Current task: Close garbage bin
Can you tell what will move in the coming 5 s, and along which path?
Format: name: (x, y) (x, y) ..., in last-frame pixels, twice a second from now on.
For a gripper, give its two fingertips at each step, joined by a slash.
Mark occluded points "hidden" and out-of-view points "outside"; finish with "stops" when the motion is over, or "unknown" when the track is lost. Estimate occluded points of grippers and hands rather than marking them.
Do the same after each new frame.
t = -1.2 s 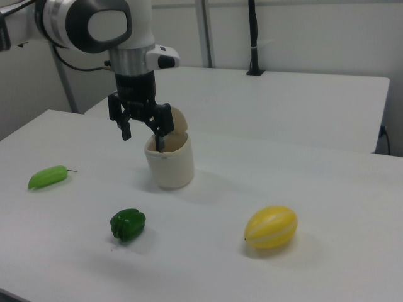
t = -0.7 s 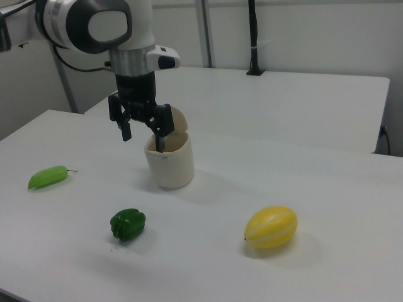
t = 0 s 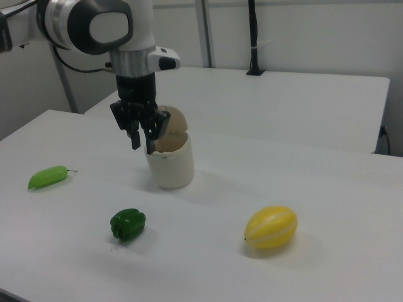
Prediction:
cream garbage bin lid: (169, 120) (169, 120) (169, 120) (169, 120) (169, 120) (168, 125) (167, 136) (167, 141) stops
gripper: (153, 152)/(139, 148) (152, 136)/(151, 136) (165, 108)/(164, 107) (174, 84)/(173, 83) (172, 97)/(171, 97) (167, 117)/(167, 116) (165, 137)/(164, 136) (166, 146)/(165, 146) (165, 146)/(165, 146) (168, 138)/(166, 137) (161, 147)/(152, 143)

